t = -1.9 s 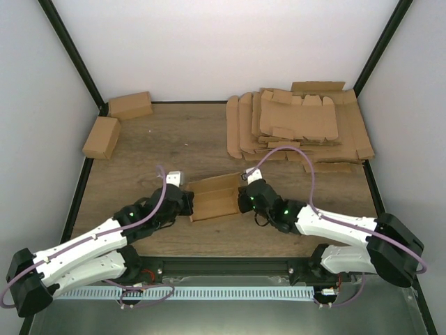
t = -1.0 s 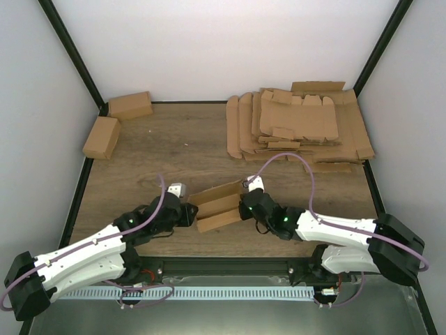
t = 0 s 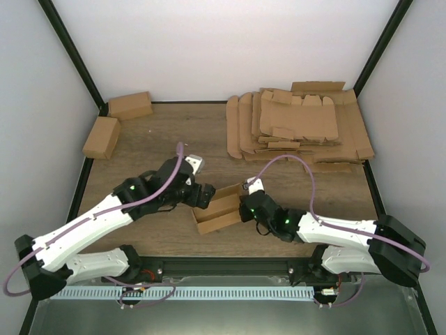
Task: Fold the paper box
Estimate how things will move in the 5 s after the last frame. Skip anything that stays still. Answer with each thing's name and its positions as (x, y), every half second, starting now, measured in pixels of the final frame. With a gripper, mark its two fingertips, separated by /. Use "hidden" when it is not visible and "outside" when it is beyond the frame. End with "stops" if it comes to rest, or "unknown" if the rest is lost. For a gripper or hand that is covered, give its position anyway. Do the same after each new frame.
brown paper box: (219, 209) (221, 211) (224, 211) (225, 213) (227, 215) (226, 215) (225, 214) (225, 214) (224, 209) (224, 203) (224, 201)
robot's left gripper: (189, 181)/(214, 191) (204, 187)/(220, 199) (211, 197)/(226, 206) (215, 206)/(228, 213) (216, 209)/(227, 215) (216, 208)/(230, 214) (195, 219)/(209, 218) (197, 222)/(204, 220) (199, 218)/(203, 217) (199, 203)/(203, 201) (191, 194)/(203, 191)
robot's right gripper: (240, 198)/(241, 198) (243, 206)/(247, 205) (243, 213)/(253, 210) (240, 215)/(257, 211) (242, 195)/(259, 193) (241, 196)/(256, 194) (236, 199)/(251, 196) (236, 200)/(244, 198) (237, 198)/(245, 196) (240, 196)/(249, 195) (240, 196)/(256, 194)

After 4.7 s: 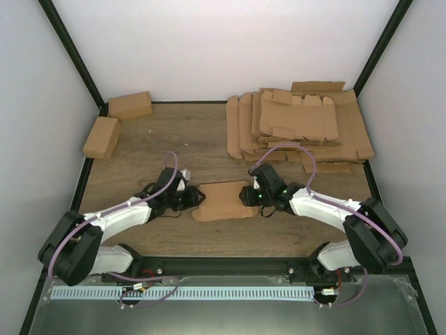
brown paper box: (224, 201) (224, 201) (224, 201) (224, 202) (221, 203) (221, 198) (218, 207) (217, 214) stops
robot's left gripper: (199, 198)/(205, 196) (189, 198)/(202, 196) (189, 208)/(201, 206) (193, 193)/(202, 191) (191, 194)/(200, 192) (188, 193)/(197, 192) (190, 214)/(197, 211) (192, 218)/(197, 215) (194, 222)/(198, 219) (195, 224)/(199, 222) (196, 225)/(200, 224)
robot's right gripper: (240, 195)/(251, 195) (240, 197)/(256, 195) (236, 194)/(252, 190) (220, 185)/(231, 179) (219, 188)/(227, 184) (220, 181)/(227, 178) (222, 184)/(228, 181) (221, 187)/(227, 184) (225, 201)/(231, 197) (226, 201)/(232, 198) (225, 203)/(230, 201)

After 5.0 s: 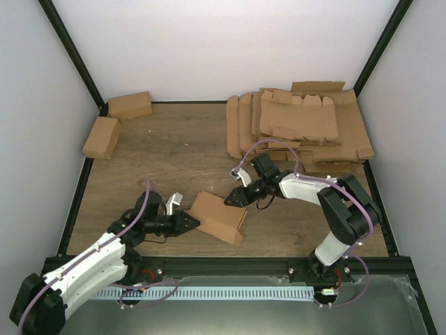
brown paper box: (217, 217) (217, 218) (216, 213) (218, 207) (223, 201) (228, 192) (229, 193) (228, 198) (227, 202) stops
robot's left gripper: (196, 225)/(200, 224) (198, 219)/(201, 218) (200, 223)/(201, 223) (201, 225)/(202, 225) (205, 219)/(205, 219) (215, 201)/(215, 201) (226, 202)/(226, 202) (224, 214)/(224, 214) (216, 212)/(217, 212) (197, 197)/(201, 197) (180, 188)/(196, 183)
robot's right gripper: (225, 203)/(230, 200) (226, 203)/(229, 202) (230, 199)/(231, 198) (233, 196)/(233, 196) (237, 195)/(238, 195) (237, 193)/(239, 193) (233, 198)/(235, 197) (233, 201)/(237, 199) (241, 196)/(246, 194) (249, 177)/(260, 175) (250, 193)/(270, 195)

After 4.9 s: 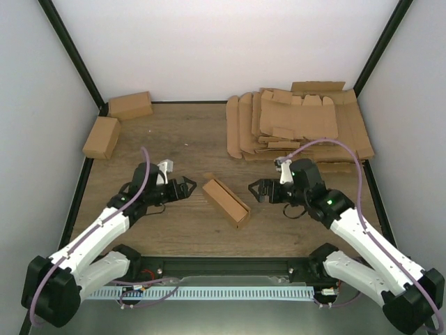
robot's left gripper: (179, 189)/(196, 184) (189, 184)/(198, 182) (197, 186)/(204, 185) (201, 186)/(207, 186) (204, 187)/(209, 186) (206, 187)/(210, 186) (202, 187)/(208, 186) (201, 187)/(207, 186) (201, 187)/(208, 186) (204, 187)/(210, 187) (202, 188)/(211, 187)
robot's right gripper: (249, 187)/(270, 186) (251, 209)/(267, 216) (246, 216)/(259, 222) (240, 224)/(254, 229) (242, 216)/(250, 219) (240, 219)/(251, 222) (239, 218)/(261, 220) (237, 188)/(261, 186) (229, 189)/(247, 186) (225, 202)/(239, 197) (226, 203)/(244, 198)

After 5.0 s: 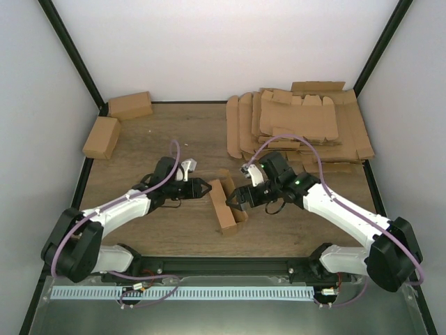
brown paper box: (228, 204) (228, 204) (228, 204) (228, 204) (228, 206) (228, 206) (226, 205) (221, 205) (215, 205) (213, 206) (217, 207)
robot's left gripper: (202, 188)/(211, 187) (194, 194)/(207, 192) (205, 222)/(211, 220) (222, 220)/(227, 219) (229, 219)/(234, 218) (217, 212)/(226, 212) (188, 172)/(199, 172) (183, 163)/(197, 166) (171, 165)/(186, 168) (170, 175)/(186, 178) (179, 185)/(194, 188)
robot's right gripper: (226, 203)/(244, 198) (227, 202)/(247, 197) (225, 201)/(244, 196) (219, 204)/(236, 200) (221, 205)/(235, 201) (226, 208)/(244, 201) (226, 215)/(244, 204) (228, 213)/(240, 203) (218, 214)/(226, 199) (223, 220)/(225, 204) (229, 210)/(229, 192)

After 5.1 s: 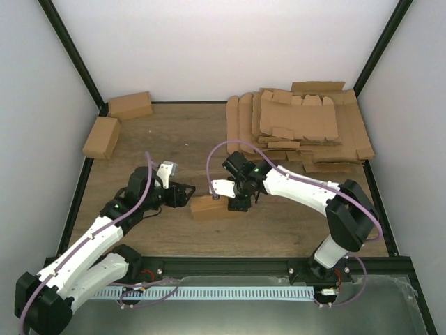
brown paper box: (217, 207) (220, 202) (228, 196) (231, 195) (232, 195) (233, 195) (233, 194) (234, 193) (235, 194) (238, 195) (238, 195)
robot's left gripper: (180, 185)/(195, 188) (183, 186)/(197, 191) (189, 186)/(200, 193) (192, 183)/(201, 189) (200, 185)/(203, 187) (204, 185)/(204, 185) (206, 182)/(206, 182) (207, 183)/(207, 183) (210, 183)/(210, 183) stops
robot's right gripper: (230, 209)/(230, 191) (232, 200)/(232, 186) (241, 195)/(242, 179) (240, 198)/(242, 180) (233, 196)/(239, 173) (232, 172)/(252, 156) (249, 181)/(271, 176) (254, 182)/(263, 180) (256, 186)/(261, 185) (256, 190)/(265, 188) (248, 193)/(268, 191)

